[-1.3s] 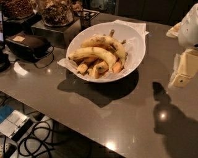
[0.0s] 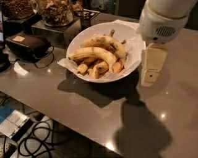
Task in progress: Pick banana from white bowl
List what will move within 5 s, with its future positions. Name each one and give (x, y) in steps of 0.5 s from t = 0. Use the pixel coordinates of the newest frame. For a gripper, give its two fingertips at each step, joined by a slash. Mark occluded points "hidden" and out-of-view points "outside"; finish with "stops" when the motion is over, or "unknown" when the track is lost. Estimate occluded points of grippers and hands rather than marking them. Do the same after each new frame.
robot gripper: (147, 85)/(139, 32) (139, 81)/(132, 29) (129, 75)/(121, 24) (117, 68)/(110, 23) (106, 64)/(103, 28) (103, 60)/(102, 33) (98, 58)/(100, 37) (94, 56)/(97, 39) (92, 56)/(95, 40) (91, 56)/(94, 41) (90, 57)/(93, 42)

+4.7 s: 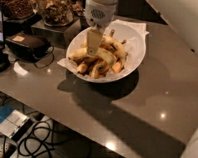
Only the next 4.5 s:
yellow banana: (94, 56) (94, 56) (94, 56) (94, 56) (94, 56) (94, 57) (92, 56) (89, 55) (84, 53) (82, 52)
robot gripper: (91, 56)/(94, 41) (91, 58)/(94, 42) (92, 59)/(94, 44) (93, 62)/(96, 46) (95, 62)/(97, 50) (95, 61)/(97, 52) (94, 60)/(95, 52) (91, 59)/(93, 51) (86, 56)/(88, 48) (84, 56)/(86, 48)

